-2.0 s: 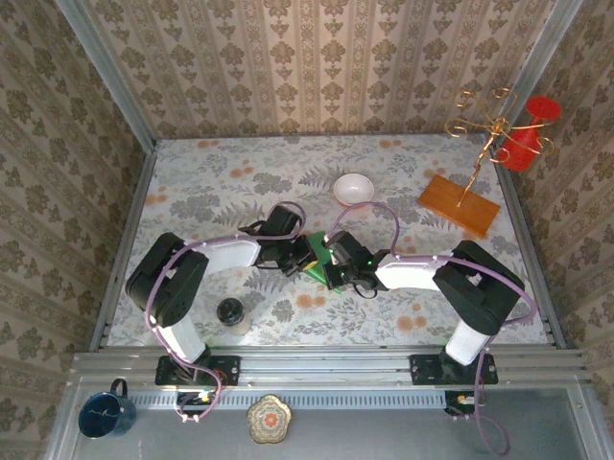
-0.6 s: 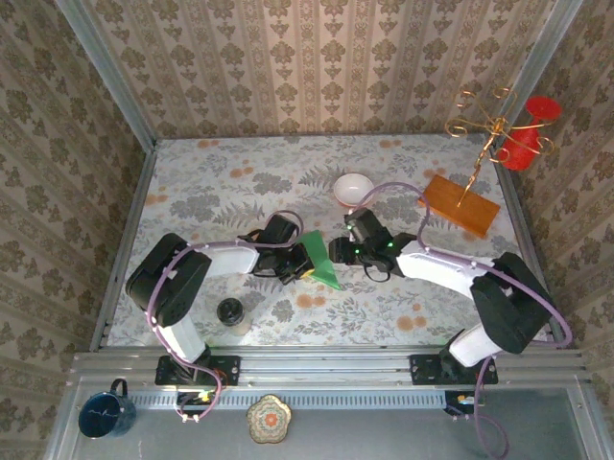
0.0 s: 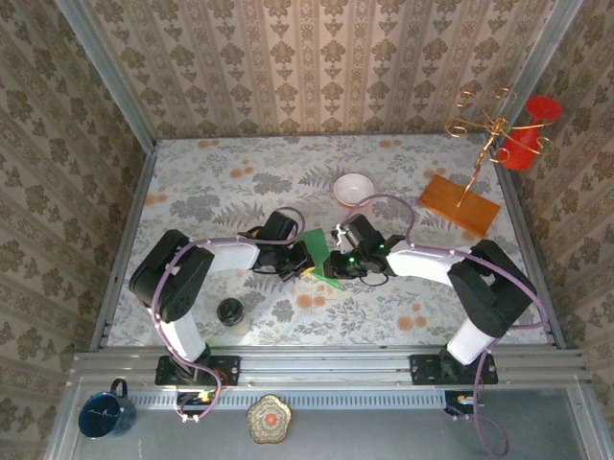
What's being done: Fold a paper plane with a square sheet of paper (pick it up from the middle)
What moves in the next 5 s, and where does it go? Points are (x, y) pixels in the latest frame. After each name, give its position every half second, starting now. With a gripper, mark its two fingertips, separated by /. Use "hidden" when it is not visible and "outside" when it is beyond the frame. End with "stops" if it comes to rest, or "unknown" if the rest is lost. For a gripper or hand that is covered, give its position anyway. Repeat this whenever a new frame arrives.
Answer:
robot's left gripper: (312, 268)/(312, 267) (312, 268)/(313, 267) (312, 268)/(312, 268) (312, 268)/(312, 267) (312, 268)/(312, 268) (312, 267)/(313, 267) (314, 264)/(314, 264) (311, 262)/(312, 262) (323, 268)/(324, 268) (322, 268)/(322, 267) (296, 254)/(296, 254)
robot's right gripper: (326, 271)/(330, 271) (317, 272)/(318, 272) (319, 275)/(320, 275) (321, 275)/(322, 275) (327, 279)/(328, 279) (343, 289)/(344, 289) (329, 272)/(331, 272) stops

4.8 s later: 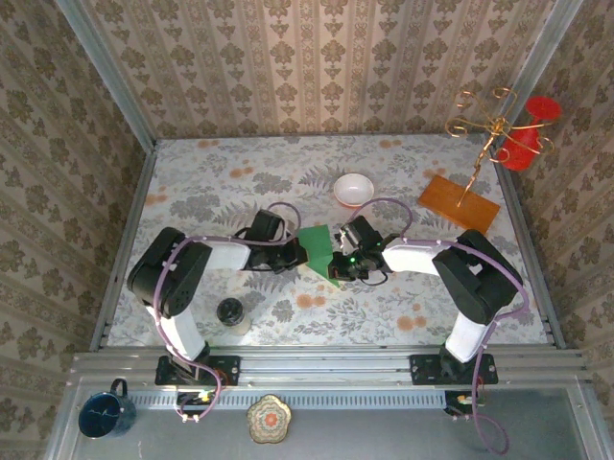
robot's left gripper: (307, 260)/(307, 259) (286, 249)/(287, 249) (292, 260)/(302, 254) (299, 264)/(308, 256) (301, 263)/(309, 255) (304, 262)/(312, 253) (309, 256)/(315, 250) (311, 253)/(313, 251) (308, 248)/(309, 247) stops
robot's right gripper: (333, 275)/(334, 275) (331, 273)/(336, 274) (325, 262)/(333, 264) (328, 263)/(336, 265) (329, 257)/(337, 260) (332, 259)/(340, 262) (333, 260)/(341, 263) (335, 260)/(342, 263) (340, 256)/(353, 256) (320, 265)/(333, 259) (323, 265)/(333, 260)

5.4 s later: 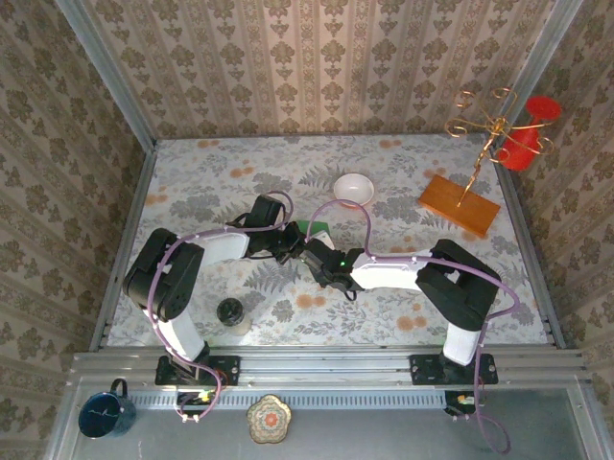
robot's left gripper: (310, 247)/(311, 246) (289, 243)/(297, 233) (274, 252)/(282, 242) (298, 257)/(306, 248) (306, 255)/(317, 248) (307, 257)/(320, 250) (304, 260)/(320, 254) stops
robot's right gripper: (326, 264)/(332, 261) (329, 265)/(331, 264) (327, 268)/(327, 268) (323, 269)/(324, 269) (325, 270)/(326, 270) (324, 269)/(325, 269) (327, 269)/(333, 270) (328, 272)/(334, 273) (325, 273)/(330, 273) stops

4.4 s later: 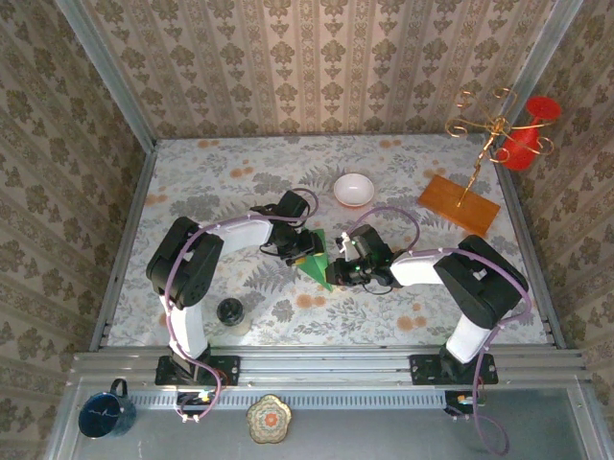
robot's left gripper: (304, 261)/(319, 255) (303, 261)/(318, 255) (300, 254)/(315, 247) (307, 249)/(312, 247) (317, 254)/(321, 252) (321, 252)/(324, 251) stops
robot's right gripper: (326, 276)/(329, 276) (326, 276)/(328, 276) (326, 276)/(328, 276) (325, 276)/(328, 276) (326, 276)/(327, 276) (326, 275)/(327, 275) (324, 273)/(329, 274) (336, 265)/(343, 267) (326, 266)/(332, 267) (323, 273)/(329, 274) (325, 274)/(331, 275)

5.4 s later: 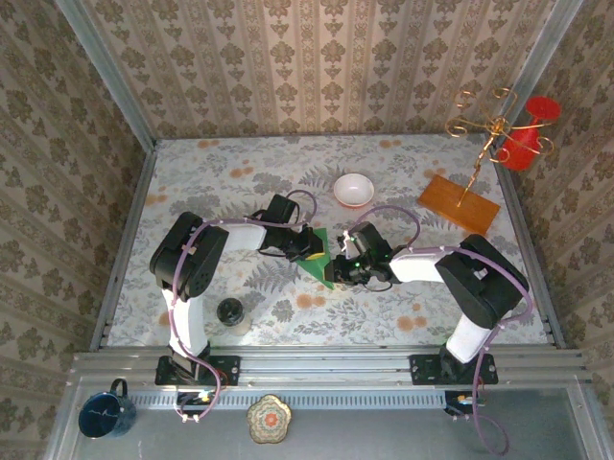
robot's right gripper: (325, 275)/(331, 276) (325, 274)/(331, 275) (328, 262)/(333, 263) (325, 270)/(329, 271) (328, 279)/(332, 280) (328, 282)/(332, 282) (337, 292)/(342, 293) (321, 264)/(324, 264) (326, 270)/(328, 270) stops

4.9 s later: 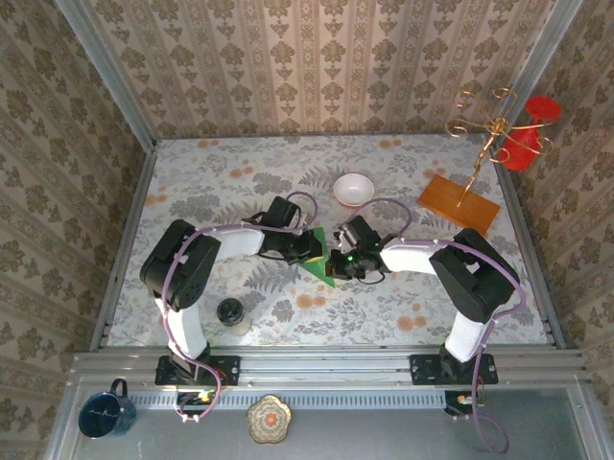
robot's left gripper: (321, 256)/(323, 255) (320, 261)/(322, 260) (314, 252)/(316, 251) (297, 236)/(299, 235) (291, 217)/(293, 216) (313, 240)/(315, 240) (295, 231)/(297, 230) (298, 220)/(300, 219) (312, 244)/(314, 243) stops

